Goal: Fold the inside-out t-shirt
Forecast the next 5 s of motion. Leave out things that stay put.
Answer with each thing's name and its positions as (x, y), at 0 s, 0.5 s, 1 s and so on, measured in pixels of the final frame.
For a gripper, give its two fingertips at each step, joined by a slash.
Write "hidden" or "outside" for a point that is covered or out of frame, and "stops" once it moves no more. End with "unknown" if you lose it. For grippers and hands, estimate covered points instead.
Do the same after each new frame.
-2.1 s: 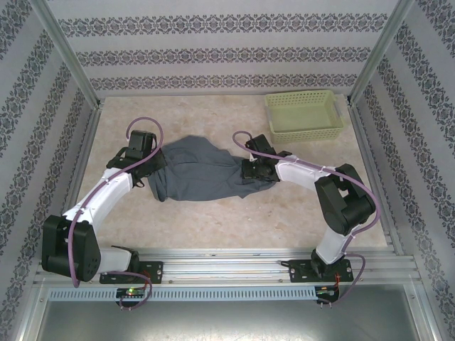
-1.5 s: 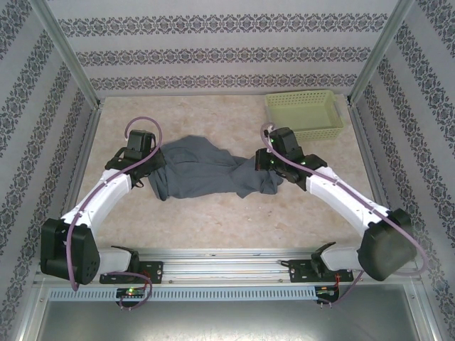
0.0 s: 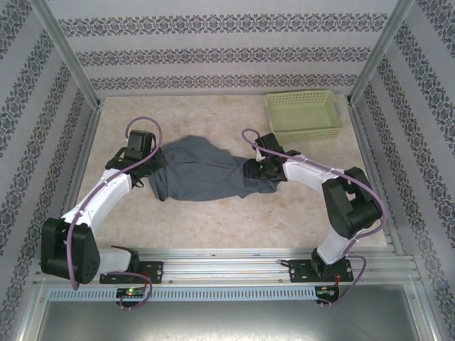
dark grey t-shirt: (205, 173) (214, 176) (222, 179) (229, 182) (228, 182) (227, 181) (227, 168) (227, 143) (239, 132) (236, 129) (230, 126)
robot's left gripper: (157, 158)/(157, 158) (156, 157)/(156, 157) (156, 143)/(156, 143) (170, 175)/(173, 173) (161, 183)/(171, 176) (164, 188)/(167, 187) (154, 137)/(154, 137) (111, 104)/(111, 104) (137, 96)/(137, 96) (125, 112)/(125, 112) (116, 89)/(116, 89)
robot's right gripper: (246, 171)/(255, 172) (255, 163)/(256, 163) (299, 134)/(299, 134) (285, 156)/(285, 156) (283, 154)/(283, 154) (281, 154)/(282, 154) (293, 137)/(294, 137) (339, 97)/(340, 97) (304, 72)/(304, 72) (327, 81)/(328, 81) (320, 63)/(320, 63)

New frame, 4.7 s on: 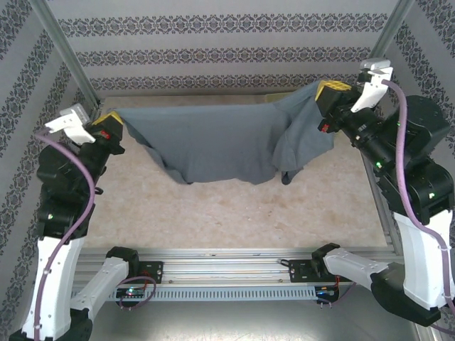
dark grey t-shirt: (235, 139) (226, 117) (218, 96) (215, 114) (216, 156) (214, 165) stops
robot's left gripper: (116, 113)/(116, 113) (127, 84)/(127, 84) (82, 40)/(82, 40) (132, 137)/(132, 137) (161, 205)/(163, 204) (144, 196)/(153, 187) (175, 200)/(186, 193) (157, 212)/(170, 203) (145, 213)/(158, 204) (142, 211)/(154, 201) (142, 211)/(154, 201)
robot's right gripper: (322, 83)/(322, 83) (289, 51)/(290, 51) (283, 6)/(283, 6) (261, 122)/(262, 122) (276, 200)/(277, 200) (281, 193)/(296, 198) (287, 196)/(300, 202) (288, 185)/(288, 185) (289, 193)/(299, 194) (291, 206)/(300, 208) (280, 196)/(280, 196)

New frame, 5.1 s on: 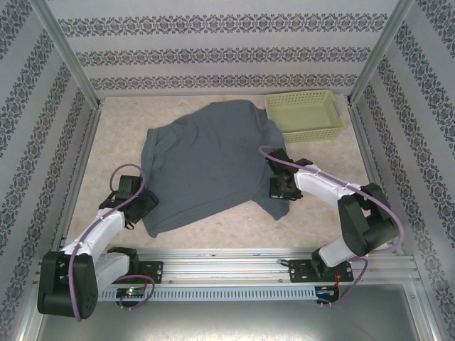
robot's left gripper: (141, 211)/(153, 201) (140, 212)/(152, 201) (140, 212)/(152, 201) (141, 210)/(153, 200) (189, 182)/(206, 181) (230, 190)/(247, 195) (276, 194)/(291, 207) (271, 205)/(271, 205) (248, 190)/(248, 190) (245, 181)/(245, 181) (241, 184)/(241, 184)
robot's right gripper: (281, 195)/(282, 195) (260, 188)/(265, 186) (271, 183)/(280, 183) (285, 204)/(295, 206) (279, 196)/(279, 196) (278, 187)/(282, 189) (307, 188)/(314, 194) (306, 191)/(312, 197) (271, 204)/(279, 206) (254, 185)/(262, 186) (254, 181)/(262, 182)

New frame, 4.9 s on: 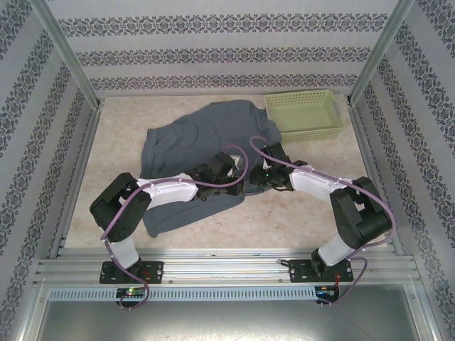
dark grey t-shirt: (208, 163) (208, 163) (208, 163) (208, 163) (208, 163) (208, 163) (209, 164) (213, 166) (215, 168) (212, 171) (212, 172)
robot's left gripper: (242, 184)/(242, 184) (241, 184)/(241, 184) (241, 185)/(241, 185) (240, 185)/(240, 185) (240, 186)/(240, 186) (240, 187)/(240, 187) (240, 188)/(244, 188) (228, 188)/(241, 191) (184, 192)/(199, 190) (177, 194)/(193, 191) (171, 195)/(188, 191)
robot's right gripper: (253, 178)/(261, 179) (257, 189)/(264, 190) (257, 190)/(263, 190) (257, 192)/(263, 193) (256, 190)/(261, 192) (260, 191)/(261, 191) (271, 188)/(271, 188) (294, 197)/(294, 197) (314, 205)/(317, 207) (292, 200)/(301, 204) (297, 211)/(305, 214)

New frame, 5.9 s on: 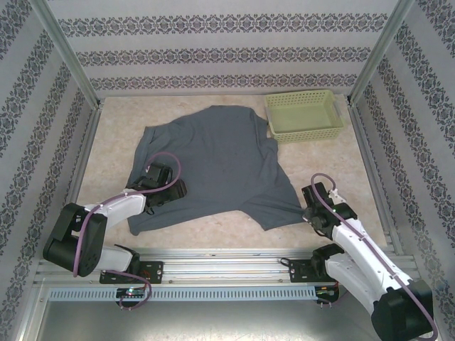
dark grey t-shirt: (211, 173) (211, 173) (211, 174) (212, 175) (213, 175) (213, 175) (213, 175) (213, 186) (212, 197) stops
robot's left gripper: (165, 194)/(181, 189) (164, 193)/(182, 188) (157, 190)/(174, 184) (155, 192)/(173, 185) (154, 190)/(172, 184) (142, 138)/(161, 128) (144, 139)/(157, 133) (153, 145)/(156, 143) (157, 161)/(160, 159) (156, 159)/(159, 157) (148, 152)/(150, 150)
robot's right gripper: (317, 217)/(318, 218) (281, 205)/(292, 207) (245, 225)/(256, 222) (243, 226)/(243, 226) (236, 223)/(246, 218) (249, 167)/(264, 166) (245, 154)/(261, 154) (246, 187)/(257, 186) (247, 159)/(263, 159) (243, 145)/(257, 143) (253, 140)/(253, 139)

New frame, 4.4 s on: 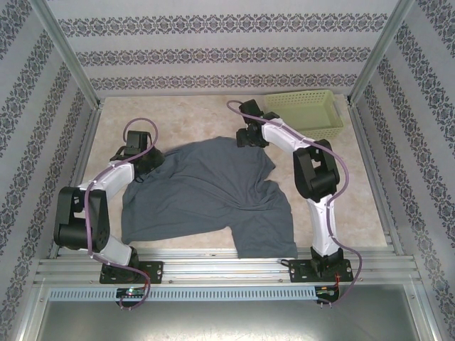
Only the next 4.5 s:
dark grey t-shirt: (212, 197) (212, 197) (214, 202) (216, 208) stops
robot's left gripper: (157, 160)/(159, 158) (151, 156)/(153, 154) (145, 164)/(147, 162) (142, 200)/(152, 191) (141, 199)/(151, 191) (148, 202)/(154, 197) (147, 191)/(149, 189) (167, 188)/(181, 187) (159, 198)/(169, 199) (156, 196)/(156, 196)
robot's right gripper: (243, 142)/(258, 141) (250, 144)/(250, 144) (263, 153)/(263, 153) (267, 196)/(278, 195) (247, 185)/(257, 184) (247, 179)/(248, 179) (264, 169)/(264, 169) (264, 178)/(265, 178) (269, 176)/(269, 176) (272, 179)/(272, 179)

